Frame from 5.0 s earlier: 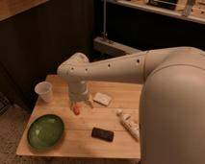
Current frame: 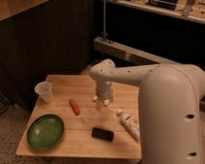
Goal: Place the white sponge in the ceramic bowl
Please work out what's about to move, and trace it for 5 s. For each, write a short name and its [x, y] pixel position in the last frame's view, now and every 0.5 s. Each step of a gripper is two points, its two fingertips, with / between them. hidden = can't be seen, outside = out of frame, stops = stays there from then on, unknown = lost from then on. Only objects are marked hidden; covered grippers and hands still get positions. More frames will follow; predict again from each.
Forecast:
robot's right gripper: [98, 110]/[109, 100] [99, 112]/[110, 102] [100, 113]/[111, 103] [101, 115]/[112, 105] [98, 112]/[108, 101] [94, 104]/[102, 93] [97, 98]/[105, 88] [98, 100]/[105, 90] [100, 96]/[102, 93] [99, 96]/[100, 94] [96, 103]/[102, 93]

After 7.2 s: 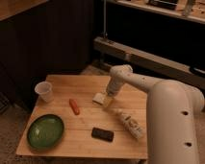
white sponge: [102, 99] [102, 100] [102, 100] [100, 100] [97, 100] [95, 100] [94, 103] [88, 107] [83, 111] [77, 116] [71, 119]
robot's right gripper: [103, 105]/[108, 93] [104, 104]/[108, 96] [106, 100]/[106, 98] [105, 97]/[105, 95] [101, 101]/[102, 100] [101, 101]/[101, 100] [99, 104]/[100, 102] [92, 109]/[93, 107] [88, 113]/[88, 111] [83, 117]/[84, 115] [78, 119]/[79, 117]

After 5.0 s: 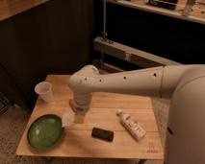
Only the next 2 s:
white sponge: [71, 119] [66, 126] [60, 131] [56, 134] [55, 136]
robot's right gripper: [78, 119]/[79, 117] [74, 125]/[74, 123] [67, 129]/[67, 127] [63, 132]/[63, 129] [61, 140]/[62, 124]

